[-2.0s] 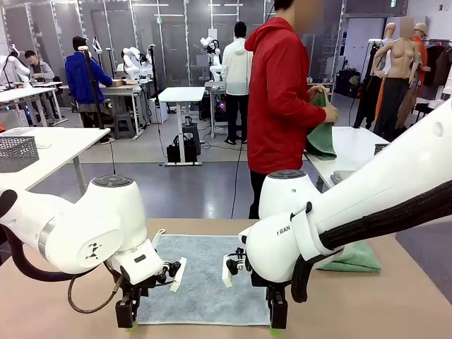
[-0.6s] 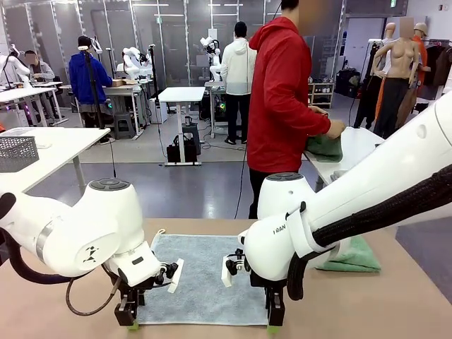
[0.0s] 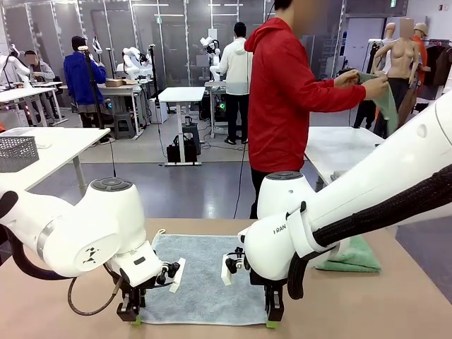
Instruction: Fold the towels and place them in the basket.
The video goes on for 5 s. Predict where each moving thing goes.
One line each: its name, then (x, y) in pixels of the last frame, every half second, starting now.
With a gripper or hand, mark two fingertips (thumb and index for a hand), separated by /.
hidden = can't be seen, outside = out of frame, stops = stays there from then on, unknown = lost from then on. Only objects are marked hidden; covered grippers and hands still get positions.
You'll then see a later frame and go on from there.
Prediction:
light blue towel: (205, 279) (205, 279) (205, 273) (205, 268) (204, 263) (203, 258) (202, 254) (203, 246) stops
dark green towel: (381, 101) (351, 152) (344, 150) (337, 149) hidden hidden hidden hidden hidden hidden (321, 127)
hand on the left: (385, 78)/(388, 83) (345, 148)/(345, 156) (345, 146)/(345, 152) (345, 143)/(345, 148) outside outside outside outside outside outside (319, 133)/(323, 137)
hand on the right: (355, 76)/(359, 73) outside outside (326, 126)/(330, 126) outside outside outside outside (319, 129)/(323, 130) (317, 123)/(322, 124) (316, 115)/(321, 117)
robot's left gripper: (138, 323)/(143, 309) (140, 315)/(140, 314) (139, 314)/(140, 312) (140, 302)/(141, 300) (137, 259)/(138, 257) (143, 237)/(143, 235) (145, 238)/(145, 236) (152, 223)/(152, 221) (165, 220)/(165, 218) (162, 221)/(162, 220) (161, 229)/(162, 226)
robot's right gripper: (270, 316)/(271, 329) (269, 321)/(270, 322) (270, 320)/(270, 322) (269, 308)/(270, 310) (267, 254)/(267, 256) (262, 239)/(262, 241) (262, 239)/(262, 241) (262, 225)/(262, 227) (253, 224)/(253, 226) (255, 225)/(255, 227) (256, 227)/(257, 231)

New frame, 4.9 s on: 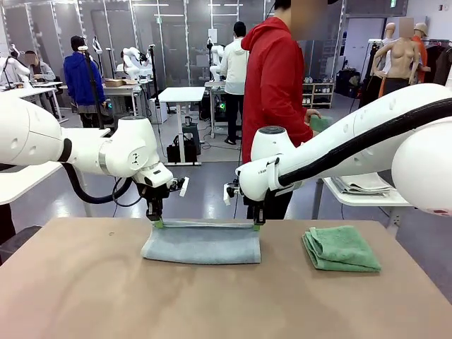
dark green towel: (321, 127) hidden hidden hidden hidden hidden hidden hidden hidden (367, 179) (365, 179)
hand on the left: (319, 133)/(323, 137) outside outside outside outside outside outside outside outside (379, 177)/(384, 184) outside
robot's left gripper: (160, 228)/(161, 225) (160, 226)/(162, 216) (140, 220)/(147, 211) (125, 226)/(133, 215) (124, 227)/(132, 214) (118, 216)/(125, 203) (102, 213)/(110, 200) stops
robot's right gripper: (257, 227)/(257, 229) (254, 219)/(254, 231) (251, 212)/(246, 223) (258, 213)/(241, 214) (254, 234)/(234, 227) (253, 234)/(234, 227) (253, 234)/(234, 227) (263, 234)/(237, 225) (269, 242)/(243, 235) (264, 243)/(238, 238) (266, 244)/(241, 240)

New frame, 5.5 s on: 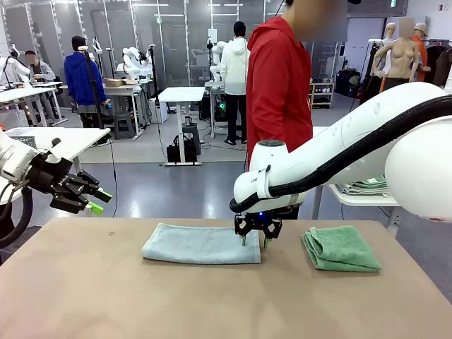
light blue towel: (203, 244) (203, 244) (203, 244) (203, 244) (232, 244) (227, 241) (218, 239) (212, 240) stops
dark green towel: (364, 180) (364, 180) (364, 180) (364, 180) (363, 179) (357, 175) (351, 170) hidden hidden hidden hidden
stack of grey towels: (363, 184) (363, 184) (363, 184) (363, 184) (362, 184) (356, 182) (349, 178) hidden hidden hidden hidden
dark grey plastic basket: hidden hidden hidden hidden (410, 169) (388, 160) hidden hidden hidden hidden (350, 145)
hand on the left: outside outside (331, 186)/(326, 193) (371, 184)/(369, 193) (364, 186)/(362, 194) (356, 181)/(355, 192) (352, 174)/(353, 186) outside (381, 112)/(380, 121) outside outside
robot's right gripper: (265, 246)/(245, 243) (261, 247)/(247, 245) (255, 246)/(252, 245) (254, 245)/(252, 245) (278, 241)/(276, 241) (275, 216)/(273, 216) (224, 212)/(222, 212) (199, 218)/(198, 218) (201, 227)/(189, 226) (211, 220)/(187, 216) (236, 215)/(209, 208)

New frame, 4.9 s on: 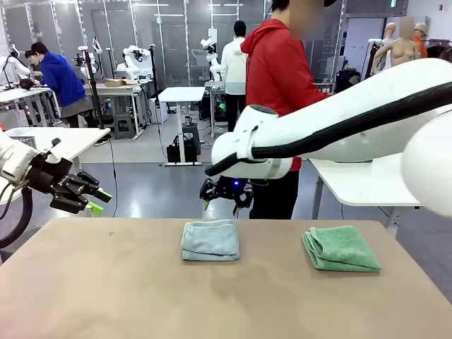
light blue towel: (210, 241) (210, 241) (210, 241) (210, 241) (210, 241) (210, 241) (210, 241) (210, 241) (210, 241) (210, 242) (221, 242)
robot's right gripper: (231, 214)/(205, 208) (240, 216)/(213, 209) (239, 216)/(211, 209) (239, 216)/(212, 209) (241, 231)/(215, 222) (244, 238)/(218, 228) (242, 241)/(217, 230) (238, 243)/(220, 236) (232, 242)/(225, 239) (229, 242)/(227, 241) (232, 236)/(230, 236)

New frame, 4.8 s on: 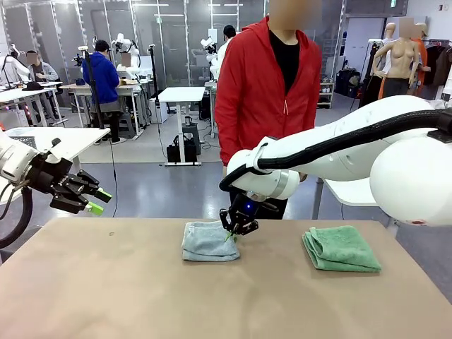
light blue towel: (210, 242) (238, 243) (291, 238) (317, 226) (322, 224) (323, 227) (332, 227) (339, 234) (342, 240) (344, 244) (344, 245)
hand on the left: (227, 178)/(226, 184) (227, 182)/(224, 189) (207, 187)/(204, 194) (198, 193)/(196, 199) (202, 196)/(200, 202) (214, 197)/(211, 203) stops
hand on the right: (301, 177)/(300, 182) (298, 182)/(301, 187) (282, 184)/(285, 189) (272, 191)/(275, 196) (276, 192)/(279, 198) (285, 191)/(288, 197) (290, 192)/(293, 198) (290, 193)/(294, 198) (289, 193)/(293, 198) (288, 193)/(291, 198) (285, 192)/(288, 198)
robot's right gripper: (230, 241)/(228, 240) (250, 226)/(248, 225) (299, 212)/(296, 211) (326, 201)/(324, 200) (326, 199)/(324, 199) (328, 202)/(326, 202) (341, 205)/(339, 204) (351, 213)/(350, 213) (357, 228)/(354, 227) (373, 238)/(359, 233) (388, 230)/(366, 227)

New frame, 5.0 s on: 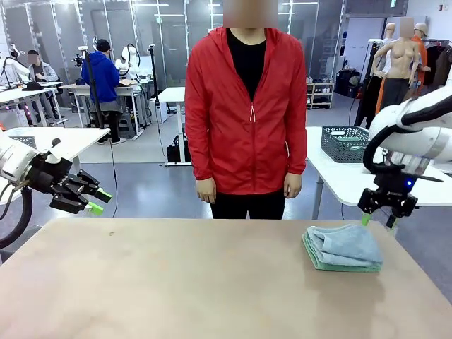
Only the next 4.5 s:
light blue towel: (344, 245) (344, 245) (344, 245) (344, 245) (344, 245) (343, 243) (337, 219) (334, 154) (337, 128) (347, 137)
green towel: (341, 249) (341, 249) (341, 249) (341, 249) (341, 249) (339, 248) (334, 228) (339, 163) (340, 137) (347, 144)
hand on the left: (215, 197)/(212, 203) (209, 197)/(206, 203) (202, 197)/(199, 202) (203, 198)/(200, 205) (215, 199)/(213, 206) (224, 196)/(221, 203) (219, 198)/(216, 205) (236, 214)/(231, 221) (270, 208)/(262, 215) (281, 194)/(274, 201)
hand on the right: (285, 192)/(288, 198) (279, 192)/(282, 197) (273, 192)/(276, 198) (276, 194)/(279, 200) (305, 204)/(310, 211) (360, 217)/(372, 228) (345, 210)/(361, 211) (334, 139)/(340, 140) (335, 117)/(334, 120) (343, 130)/(344, 130)
robot's right gripper: (388, 230)/(366, 227) (407, 176)/(370, 173) (443, 139)/(396, 137) stops

